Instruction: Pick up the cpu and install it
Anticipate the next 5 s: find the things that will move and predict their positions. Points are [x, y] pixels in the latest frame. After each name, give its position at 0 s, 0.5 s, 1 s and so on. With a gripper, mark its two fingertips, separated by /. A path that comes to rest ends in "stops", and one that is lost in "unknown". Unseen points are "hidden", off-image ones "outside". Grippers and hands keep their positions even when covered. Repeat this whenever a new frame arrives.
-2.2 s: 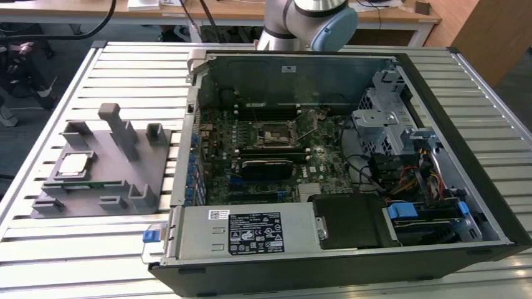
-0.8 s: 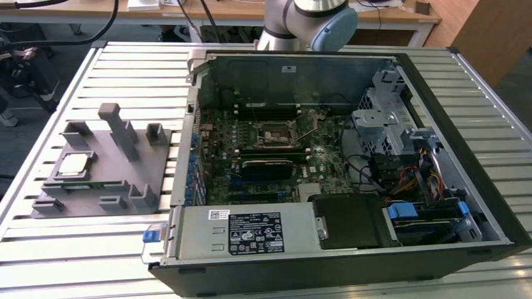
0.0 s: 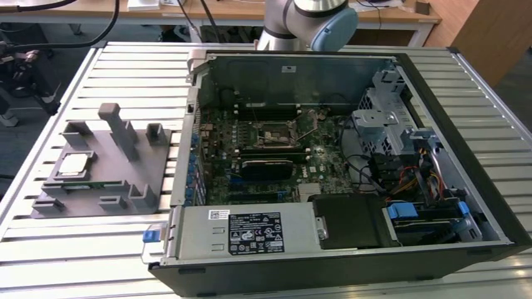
gripper: [57, 117]/[14, 116] [57, 117]/[15, 117] [58, 117]/[15, 117] [58, 118]/[15, 117] [58, 118]/[15, 119] [60, 121]/[17, 122] [61, 123]/[19, 124] stops

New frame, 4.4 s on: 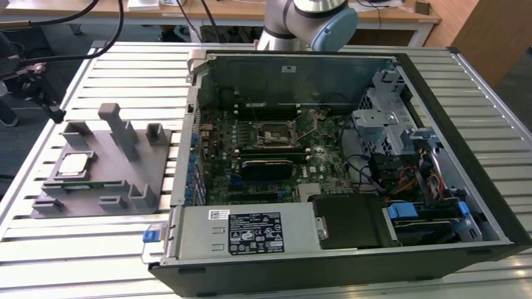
gripper: [63, 125]/[20, 126] [63, 125]/[21, 126] [63, 126]/[21, 127] [63, 126]/[21, 127] [64, 127]/[22, 128] [65, 128]/[24, 129] [66, 129]/[24, 130] [66, 131]/[25, 132] [66, 131]/[25, 132] [67, 132]/[25, 133] [68, 135]/[27, 136]

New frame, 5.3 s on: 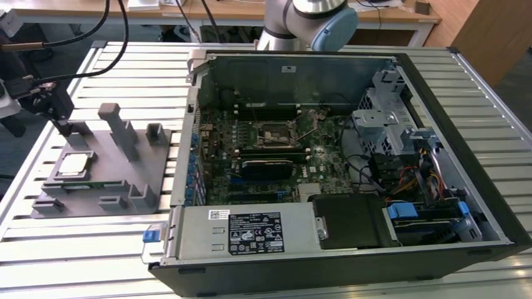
gripper: [70, 137]/[29, 138] [72, 141]/[32, 142] [74, 144]/[34, 146] [75, 146]/[35, 148] [75, 146]/[36, 148] [76, 147]/[37, 149] [77, 148]/[38, 150] [79, 150]/[40, 152] [85, 157]/[48, 159] stops

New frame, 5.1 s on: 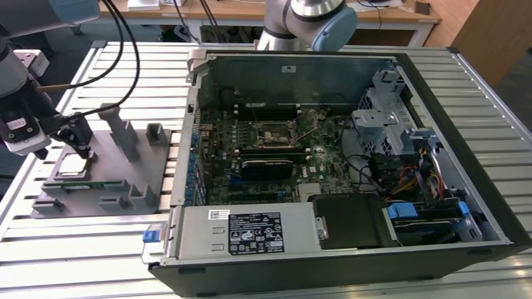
gripper: [87, 159]/[51, 160] [88, 161]/[52, 162] [89, 161]/[54, 162] [90, 163]/[55, 164] [91, 165]/[56, 166] [92, 165]/[58, 166] [91, 167]/[61, 168] [91, 167]/[61, 168] [90, 168]/[63, 168] stops

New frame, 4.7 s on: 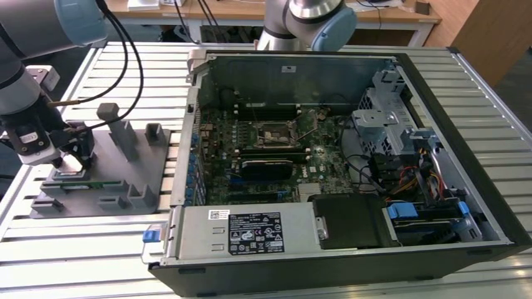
silver square CPU: [72, 164] [72, 164] [72, 164] [72, 164] [72, 164] [72, 164] [71, 163] [69, 162] [68, 160] [67, 159] [64, 157]

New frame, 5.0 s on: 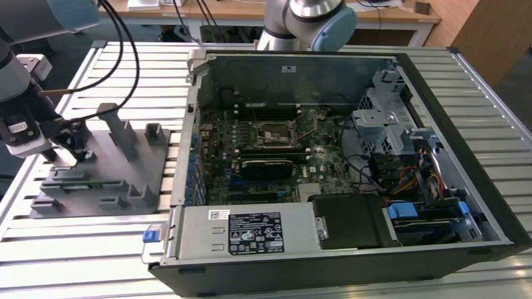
silver square CPU: [64, 157] [62, 155] [59, 152] [56, 149] [53, 145] [50, 142] [48, 140] [45, 137] [42, 134] [40, 131] [37, 127]
gripper: [83, 162]/[59, 162] [81, 160]/[57, 160] [80, 157]/[55, 158] [77, 154]/[52, 154] [74, 150]/[49, 150] [71, 147]/[46, 147] [70, 144]/[44, 144] [68, 141]/[41, 141] [65, 138]/[39, 138] [63, 135]/[36, 135] [61, 131]/[33, 132]

